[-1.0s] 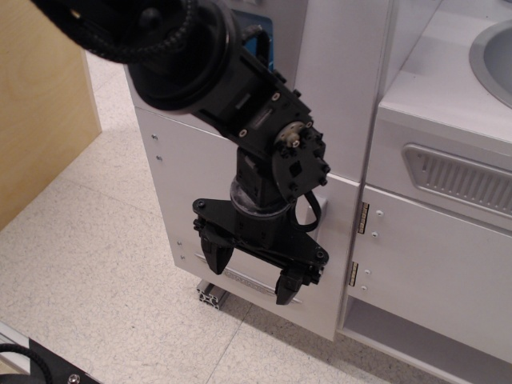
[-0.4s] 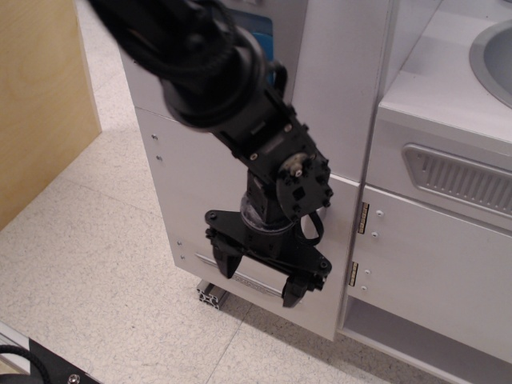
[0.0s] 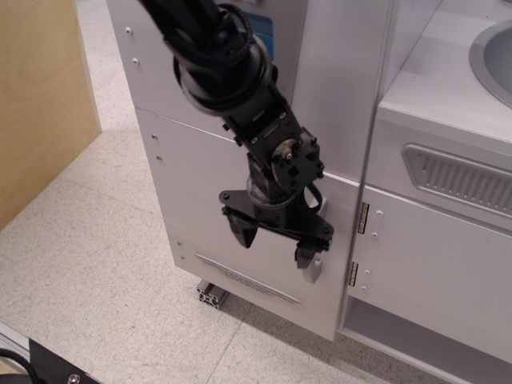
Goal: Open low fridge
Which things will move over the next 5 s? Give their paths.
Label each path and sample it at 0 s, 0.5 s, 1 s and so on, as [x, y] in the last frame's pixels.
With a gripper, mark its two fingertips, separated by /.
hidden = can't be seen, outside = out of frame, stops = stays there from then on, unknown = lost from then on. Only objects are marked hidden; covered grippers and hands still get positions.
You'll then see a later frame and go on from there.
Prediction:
white lower fridge door: [248, 223] [248, 223] [248, 223] [244, 229] [232, 242] [232, 242] [232, 242] [228, 245] [206, 257] [156, 273] [106, 274]
black robot gripper: [247, 247]/[302, 268] [269, 237]/[323, 254] [297, 243]/[324, 254] [282, 256]/[302, 264] [238, 267]/[266, 280] [233, 211]/[288, 231] [300, 193]/[359, 214] [299, 230]/[353, 254] [252, 260]/[301, 290] [180, 265]/[224, 294] [124, 252]/[162, 284]

